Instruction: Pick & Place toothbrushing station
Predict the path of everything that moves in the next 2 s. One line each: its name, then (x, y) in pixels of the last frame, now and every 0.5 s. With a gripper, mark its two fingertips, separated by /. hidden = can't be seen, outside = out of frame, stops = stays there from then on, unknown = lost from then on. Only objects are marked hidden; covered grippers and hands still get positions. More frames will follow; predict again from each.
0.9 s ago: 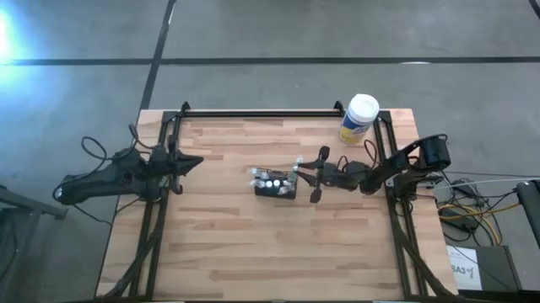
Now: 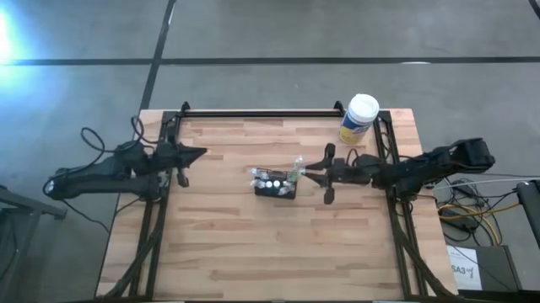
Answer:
robot's right gripper: (302, 172)/(302, 168) (287, 181)/(289, 169) (308, 175)/(309, 160) (330, 165)/(330, 164) (335, 164)/(335, 164)

